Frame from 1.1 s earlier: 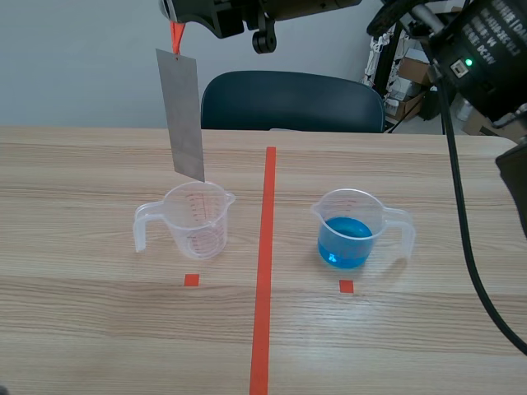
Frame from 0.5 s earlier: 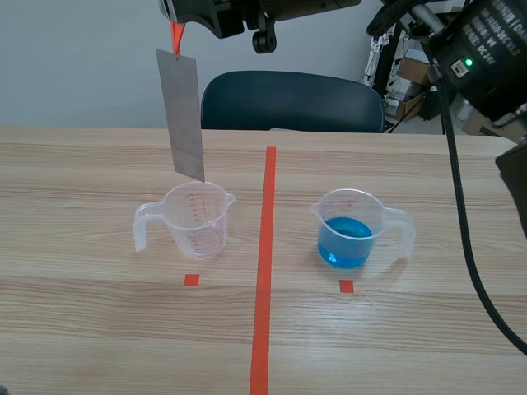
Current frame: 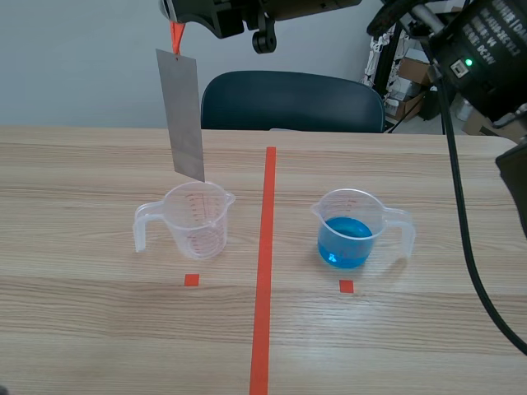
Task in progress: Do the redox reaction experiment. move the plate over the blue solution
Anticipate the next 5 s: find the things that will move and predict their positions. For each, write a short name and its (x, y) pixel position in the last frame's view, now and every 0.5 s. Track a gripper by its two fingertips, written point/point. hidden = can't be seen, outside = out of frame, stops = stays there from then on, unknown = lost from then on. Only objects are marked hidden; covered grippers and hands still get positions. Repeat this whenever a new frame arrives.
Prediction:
metal plate with orange loop: (182, 114) (188, 116) (229, 113) (300, 103) (370, 93) (388, 118) (396, 115) (392, 104) stops
robot's left gripper: outside outside outside outside outside/(15, 308) (37, 202)/(44, 221) (134, 226)/(135, 228) (195, 201)/(196, 203) (218, 190)/(218, 190) (250, 213)/(250, 213) (284, 201)/(284, 201)
robot's right gripper: (174, 2)/(176, 2) outside outside outside outside (409, 12)/(410, 12) outside outside outside outside outside

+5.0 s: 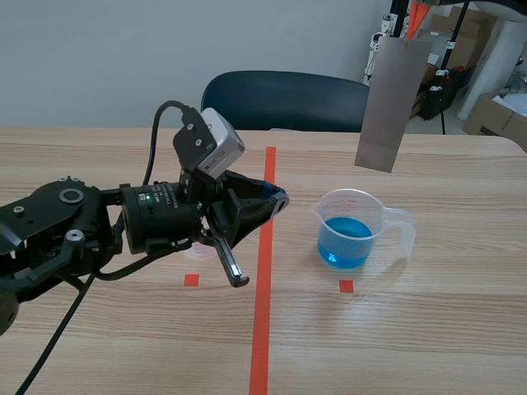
robot's left gripper: (284, 201)/(284, 201) (310, 176)/(310, 176) (326, 177)/(326, 177) stops

